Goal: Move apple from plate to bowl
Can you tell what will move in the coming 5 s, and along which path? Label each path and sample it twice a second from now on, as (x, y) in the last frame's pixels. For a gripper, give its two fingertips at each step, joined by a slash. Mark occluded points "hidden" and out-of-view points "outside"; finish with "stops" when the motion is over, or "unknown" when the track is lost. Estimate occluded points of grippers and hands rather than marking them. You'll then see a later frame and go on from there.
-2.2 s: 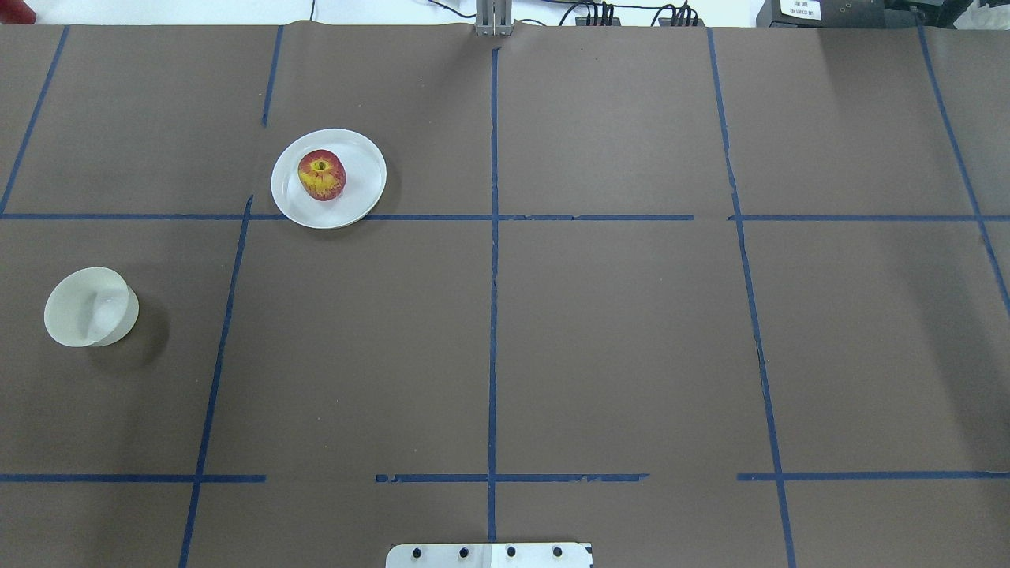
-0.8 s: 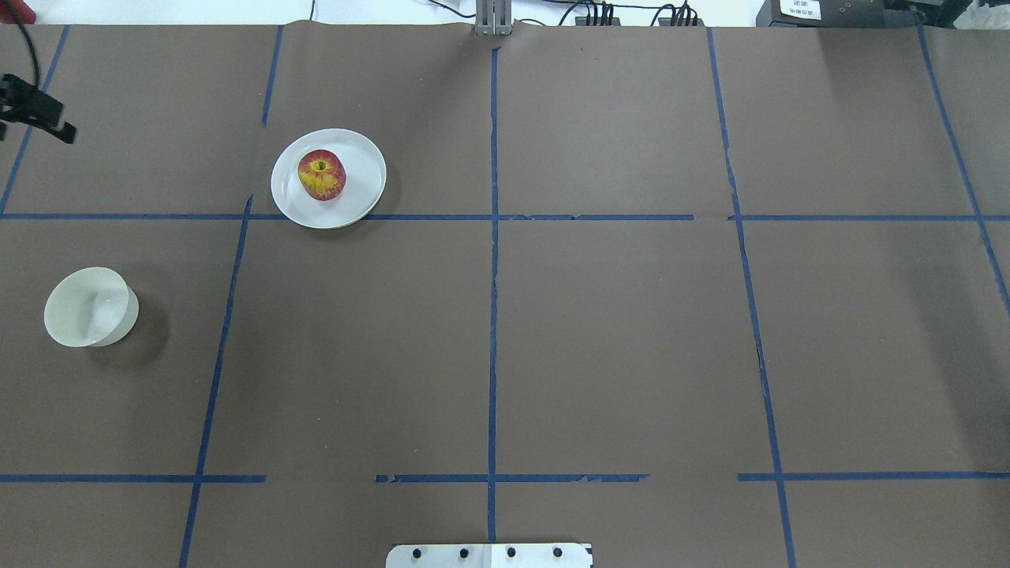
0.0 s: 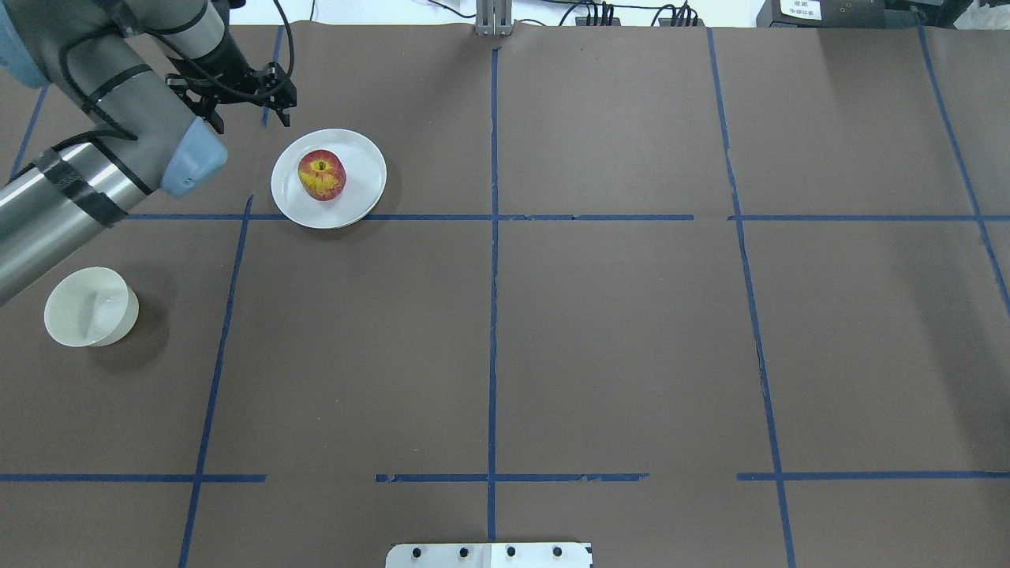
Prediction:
red and yellow apple: (322, 175) (322, 175) (322, 175) (322, 175) (318, 172) (286, 171) (126, 221) (40, 294) (51, 302) (68, 306) (76, 307)
robot's left gripper: (225, 129)/(285, 123) (280, 151)/(337, 143) (293, 173)/(348, 166) (294, 181)/(347, 174) (302, 182)/(342, 177) (232, 161)/(277, 160) (98, 232)/(147, 234) (25, 297)/(73, 294) (46, 298)/(92, 295) (57, 308)/(102, 306) (53, 309)/(109, 305)

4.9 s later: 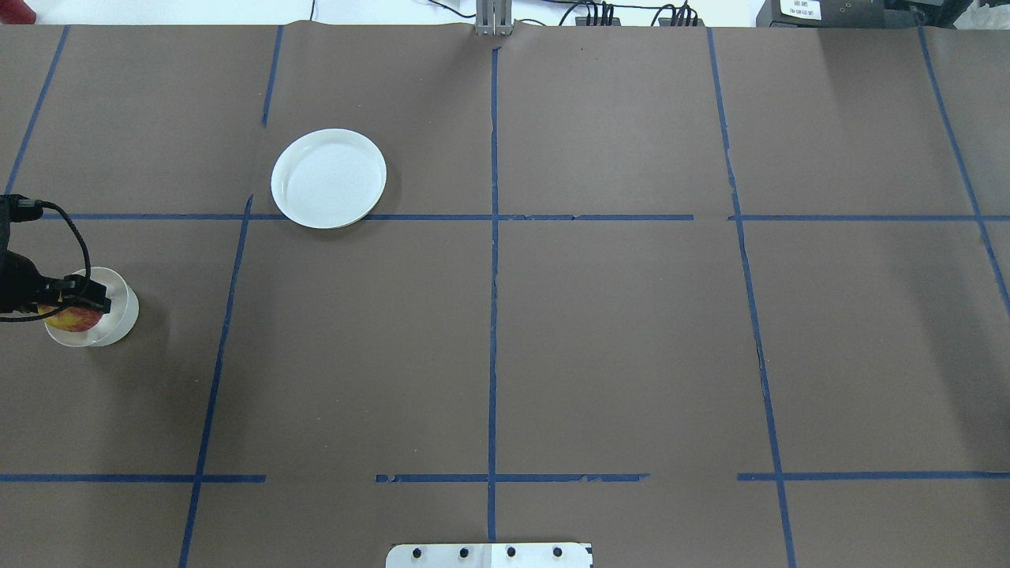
robot's left gripper: (57, 309)/(106, 306) (53, 306)/(112, 304) (23, 259)/(86, 263) outside outside outside outside outside outside stops

